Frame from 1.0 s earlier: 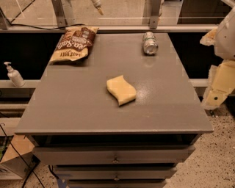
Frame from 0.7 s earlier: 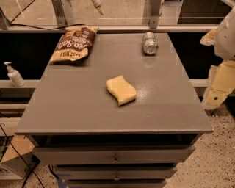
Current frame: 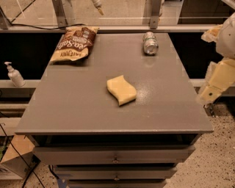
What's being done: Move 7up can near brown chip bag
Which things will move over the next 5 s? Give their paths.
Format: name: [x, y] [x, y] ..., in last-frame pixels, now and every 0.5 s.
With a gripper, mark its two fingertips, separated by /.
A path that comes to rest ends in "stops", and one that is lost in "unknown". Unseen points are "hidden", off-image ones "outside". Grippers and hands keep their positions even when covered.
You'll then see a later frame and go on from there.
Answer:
yellow two-finger robot gripper: [202, 102]/[200, 93] [189, 89]/[187, 80] [178, 77]/[177, 71] [175, 75]/[175, 70] [167, 68]/[167, 63] [159, 60]/[159, 57] [154, 58]/[155, 54] [149, 56]/[150, 52] [142, 54]/[144, 50] [139, 53]/[140, 49] [136, 51]/[141, 47]

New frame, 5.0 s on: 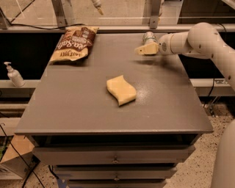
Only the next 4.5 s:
silver and green 7up can: [150, 43] [148, 43] [144, 41] [137, 39] [132, 36] [128, 38] [119, 40] [110, 43] [101, 47] [96, 49]
yellow two-finger robot gripper: [136, 51]/[141, 47] [137, 51]/[148, 44] [137, 51]/[148, 40] [133, 48]/[142, 37] [130, 45]/[138, 35] [126, 46]/[135, 36] [118, 49]/[126, 39] [110, 52]/[117, 41] [102, 55]/[108, 44] [96, 58]/[103, 46]

